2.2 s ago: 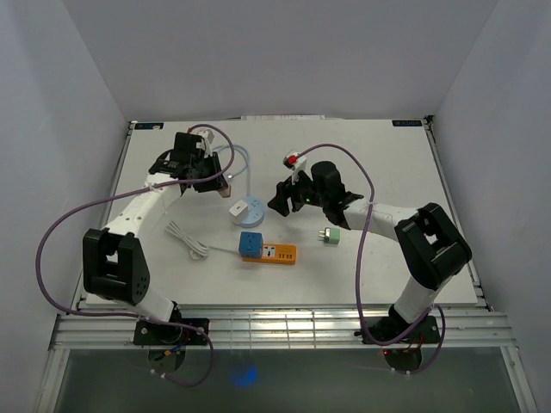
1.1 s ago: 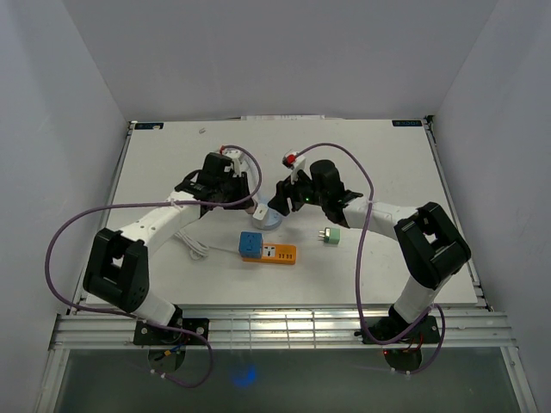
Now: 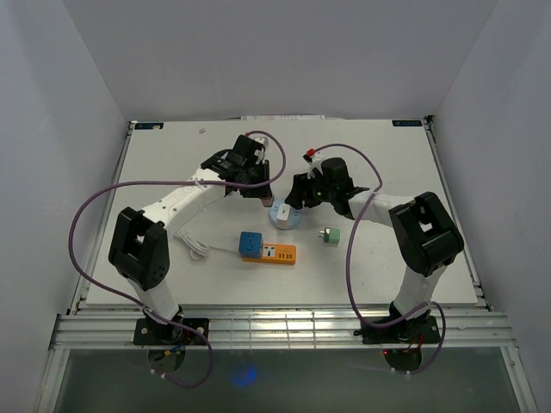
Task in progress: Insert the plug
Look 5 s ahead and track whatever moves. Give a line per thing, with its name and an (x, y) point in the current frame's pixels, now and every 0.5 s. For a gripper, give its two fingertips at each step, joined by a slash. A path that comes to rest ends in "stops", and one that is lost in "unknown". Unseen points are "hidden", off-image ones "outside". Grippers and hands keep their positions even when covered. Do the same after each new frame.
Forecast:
robot's left gripper: (263, 196)/(271, 196) (265, 197)/(272, 197) (265, 196)/(273, 196) (267, 199)/(274, 199) (270, 198)/(277, 199) (267, 200)/(274, 201) (268, 201)/(275, 202) (268, 200)/(275, 200) (269, 200)/(276, 200) (270, 203)/(278, 204) (270, 205)/(277, 206)

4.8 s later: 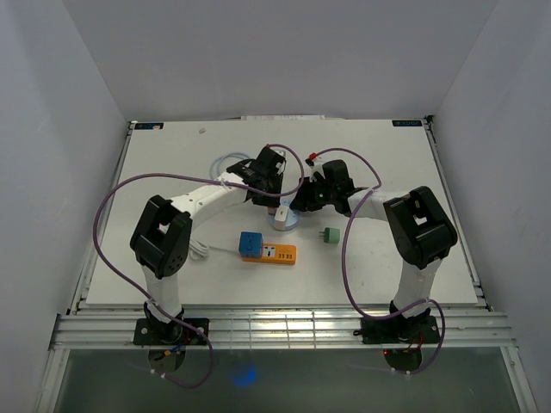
robot's left gripper: (269, 205)/(277, 206) (270, 204)/(277, 205) (274, 194)/(285, 195) (272, 195)/(284, 197) (277, 183)/(279, 183) (275, 198)/(275, 198) (276, 202)/(276, 202) (278, 200)/(278, 200) (279, 200)/(279, 200) (275, 201)/(275, 201) (272, 204)/(272, 204)

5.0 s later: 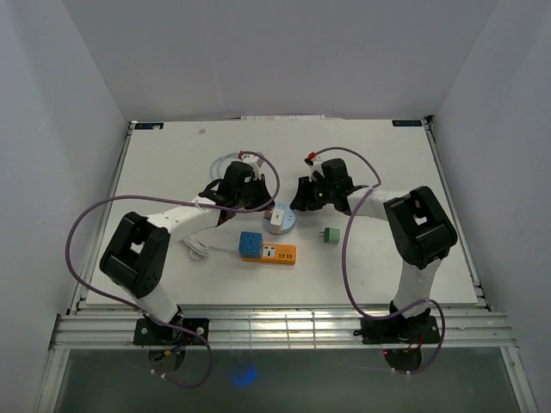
green plug adapter: (331, 236) (331, 236) (331, 236) (331, 236) (331, 236) (331, 236) (328, 234) (325, 224) (313, 217) (303, 220) hidden
robot's left gripper: (272, 204)/(272, 204) (273, 204)/(273, 204) (269, 204)/(272, 204) (256, 204)/(275, 203) (246, 201)/(268, 200) (245, 203)/(267, 202) (244, 205)/(266, 204) (252, 207)/(273, 208) (276, 214)/(294, 211) (289, 214)/(305, 211) (298, 218)/(305, 217)
robot's right gripper: (291, 206)/(298, 204) (293, 201)/(300, 200) (307, 198)/(323, 194) (323, 214)/(347, 211) (326, 223)/(348, 217) (325, 236)/(346, 234) (321, 236)/(338, 236) (324, 231)/(337, 230) (307, 219)/(319, 214) (298, 222)/(309, 214) (295, 224)/(305, 215)

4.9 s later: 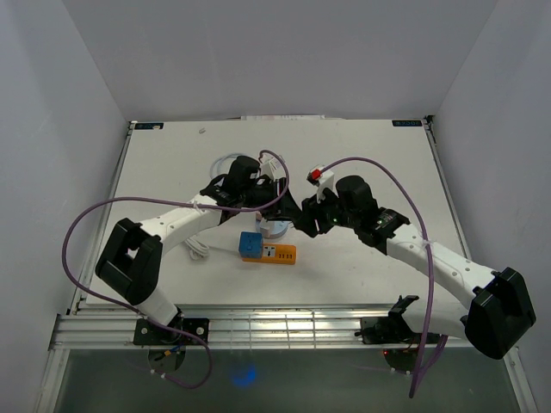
green plug adapter: hidden hidden (294, 218) (288, 223) (285, 226) (285, 228) (284, 228) (285, 232) (279, 237) (279, 233) (282, 220)
robot's left gripper: (297, 218)/(305, 217) (300, 218)/(305, 217) (289, 216)/(294, 216) (283, 219)/(286, 223) (284, 224)/(285, 230) (284, 224)/(285, 230) (284, 224)/(285, 230) (260, 203)/(276, 211) (234, 212)/(256, 210) (220, 219)/(241, 213) (223, 219)/(243, 214)
robot's right gripper: (295, 224)/(306, 215) (291, 227)/(307, 213) (291, 228)/(306, 211) (290, 230)/(295, 217) (290, 227)/(291, 217) (287, 227)/(288, 219) (284, 228)/(284, 223) (288, 232)/(289, 227) (277, 239)/(280, 232) (275, 244)/(277, 237) (292, 210)/(297, 204)

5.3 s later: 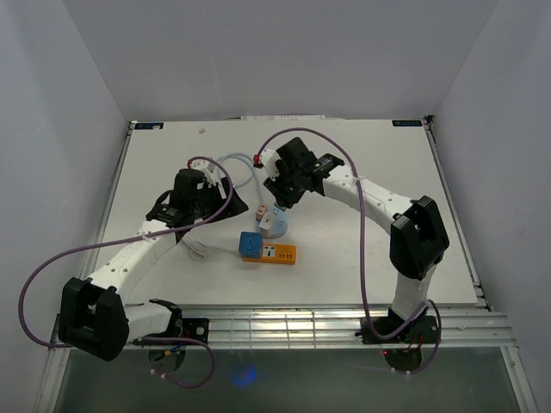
robot's left gripper: (227, 212)/(247, 207) (233, 207)/(248, 203) stops

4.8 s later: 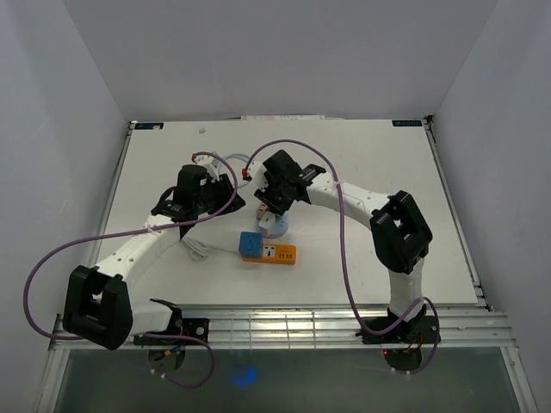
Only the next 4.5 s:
robot's left gripper: (235, 204)/(244, 202) (235, 204)/(245, 202) (236, 204)/(245, 202) (235, 205)/(244, 203) (235, 205)/(244, 203) (239, 204)/(249, 202) (240, 205)/(250, 203) (224, 200)/(243, 197) (212, 219)/(233, 216) (203, 233)/(223, 229)
robot's right gripper: (274, 211)/(278, 205) (274, 212)/(277, 206) (274, 212)/(277, 206) (273, 212)/(276, 206) (274, 211)/(277, 205) (285, 223)/(293, 212) (287, 221)/(296, 209) (300, 209)/(321, 193) (334, 212)/(362, 204) (356, 214)/(384, 214)

